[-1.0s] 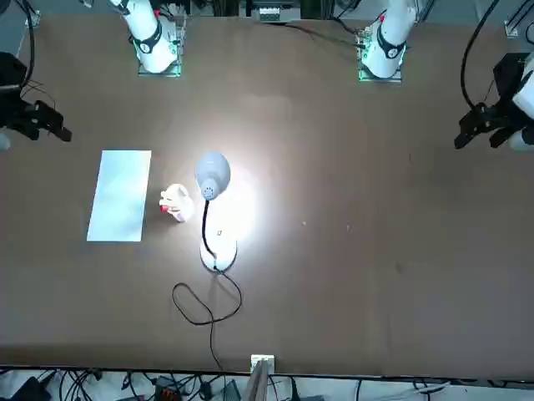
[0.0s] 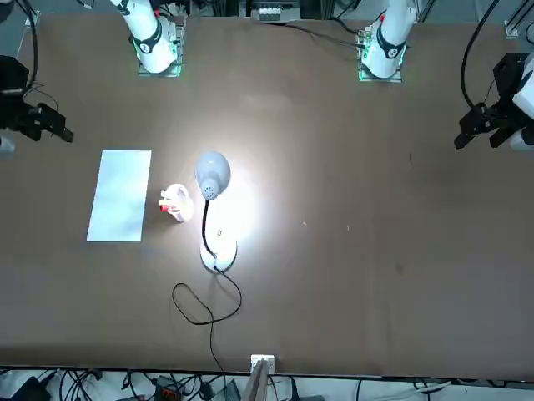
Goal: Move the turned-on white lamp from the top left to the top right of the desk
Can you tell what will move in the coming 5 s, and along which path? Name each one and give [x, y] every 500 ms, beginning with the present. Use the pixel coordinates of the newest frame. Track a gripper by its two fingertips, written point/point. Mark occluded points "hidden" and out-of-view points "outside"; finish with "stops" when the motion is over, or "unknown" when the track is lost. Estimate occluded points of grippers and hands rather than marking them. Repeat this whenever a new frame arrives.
white gooseneck desk lamp: [215, 211] [215, 211] [215, 211] [215, 211] [215, 211] [215, 211] [215, 211] [206, 215] [193, 220] [144, 241] [70, 251]
left gripper: [38, 140]/[72, 140] [86, 150]/[120, 147] [159, 148]/[191, 144] [189, 161]/[219, 161] [196, 175]/[225, 176] [195, 186]/[223, 187] [197, 197]/[223, 197] [182, 206]/[207, 210] [162, 215]/[186, 223] [103, 235]/[124, 247] [28, 245]/[36, 261]

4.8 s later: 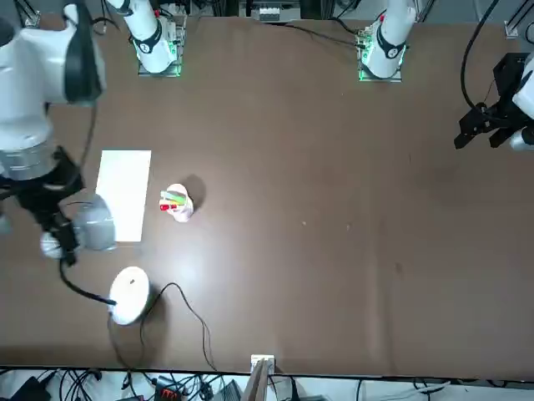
white gooseneck desk lamp: [100, 258] [39, 245] [33, 222] [35, 221] [37, 220] [39, 219] stops
left gripper: [55, 250]/[72, 265] [0, 240]/[0, 258] outside outside [0, 214]/[6, 232] [3, 213]/[10, 231] [6, 214]/[15, 231] [7, 214]/[16, 232] [3, 209]/[8, 233] outside outside

